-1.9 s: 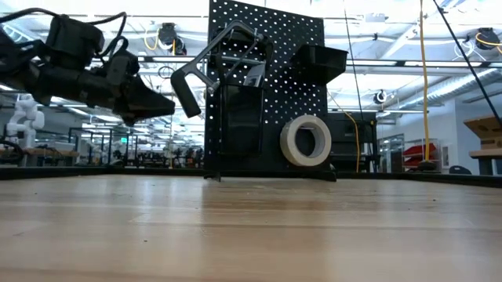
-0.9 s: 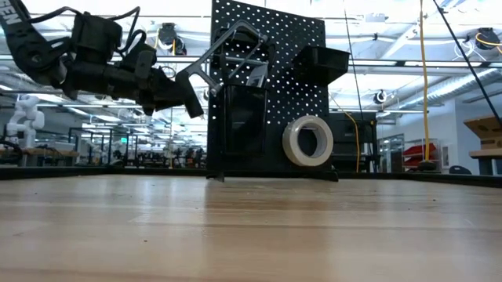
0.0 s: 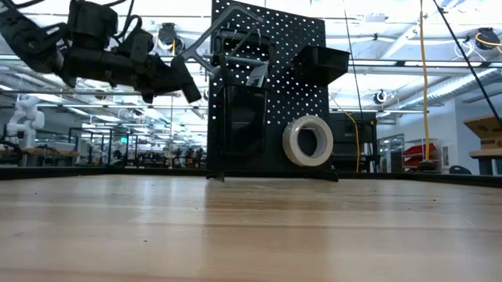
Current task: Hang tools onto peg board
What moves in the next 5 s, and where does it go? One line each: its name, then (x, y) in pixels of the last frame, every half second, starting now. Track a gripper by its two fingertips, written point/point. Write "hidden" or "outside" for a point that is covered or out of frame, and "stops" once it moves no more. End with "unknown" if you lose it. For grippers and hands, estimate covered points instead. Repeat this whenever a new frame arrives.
grey hacksaw with black handle: (215, 52) (210, 4) (220, 16) (230, 27) (237, 37) (236, 40) (234, 41) (234, 43) (234, 46) (238, 48) (242, 50)
robot's left gripper: (191, 83)/(192, 81) (187, 34)/(187, 31) (197, 20)/(197, 16) (200, 32)/(200, 29) (199, 41)/(200, 38) (196, 44)/(196, 41) (194, 44)/(194, 41) (192, 44)/(193, 41) (192, 49)/(193, 45) (200, 42)/(201, 39) (204, 53)/(205, 49)

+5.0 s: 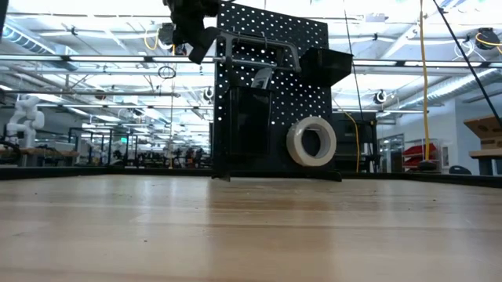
robot's left gripper: (204, 53)/(205, 49) (203, 53)/(205, 48) (202, 56)/(204, 47) (193, 46)/(195, 35) (161, 1)/outside outside outside outside outside outside outside
robot's right gripper: outside outside outside outside outside (411, 83)/(413, 84) (391, 95)/(391, 95) (381, 137)/(381, 138) (364, 169)/(364, 169) (347, 179)/(347, 179) (338, 181)/(338, 181)

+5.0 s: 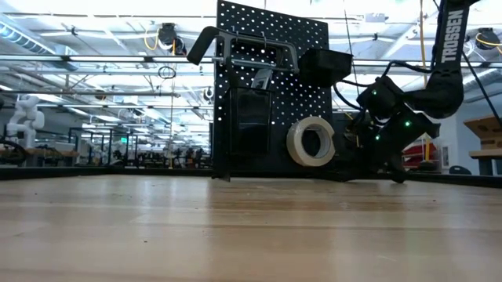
grey hacksaw with black handle: (241, 50) (236, 49) (228, 49) (222, 49) stops
robot's left gripper: outside outside outside outside outside outside (175, 4)/outside (159, 58)/(150, 39) (152, 89)/(143, 74) (146, 112)/(136, 101) (146, 112)/(136, 100)
robot's right gripper: (338, 181)/(338, 181) (334, 182)/(334, 182) (332, 186)/(332, 186) (330, 188)/(330, 188) (357, 183)/(357, 183) (350, 112)/(350, 112) (362, 54)/(362, 54) (393, 88)/(393, 88) (398, 111)/(398, 111) stops

